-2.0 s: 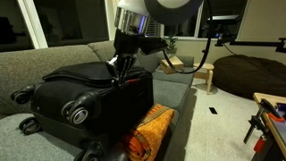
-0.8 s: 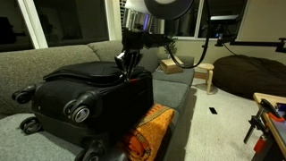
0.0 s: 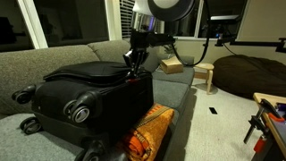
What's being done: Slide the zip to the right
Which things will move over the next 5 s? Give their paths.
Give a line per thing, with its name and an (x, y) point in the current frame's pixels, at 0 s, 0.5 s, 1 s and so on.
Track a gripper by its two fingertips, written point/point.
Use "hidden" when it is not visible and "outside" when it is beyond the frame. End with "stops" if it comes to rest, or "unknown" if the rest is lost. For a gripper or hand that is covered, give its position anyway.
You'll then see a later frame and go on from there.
suitcase zipper pull: (133, 77) (137, 74) (141, 72) (145, 72) (148, 72) (147, 73) (146, 73) stops
black robot gripper: (134, 76)/(136, 76) (137, 74)/(140, 74) (142, 72)/(144, 72) (146, 72)/(148, 72) (150, 72)/(152, 72) (149, 72)/(154, 71) (148, 71)/(156, 69) (147, 71)/(158, 67) (146, 72)/(155, 68) (144, 75)/(151, 70) (144, 79)/(150, 73)

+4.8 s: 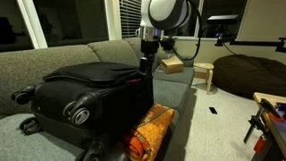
black robot gripper: (143, 77)/(150, 72) (144, 80)/(150, 75) (144, 79)/(150, 74) (142, 78)/(148, 73) (141, 77)/(147, 73) (143, 77)/(145, 75) (144, 76)/(145, 75) (144, 73)/(146, 72) (144, 71)/(146, 70) (146, 71)/(148, 70) (148, 71)/(150, 71)

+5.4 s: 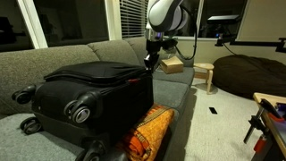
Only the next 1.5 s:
black robot gripper: (150, 72)/(151, 72) (152, 73)/(154, 73) (153, 73)/(156, 72) (153, 73)/(159, 70)

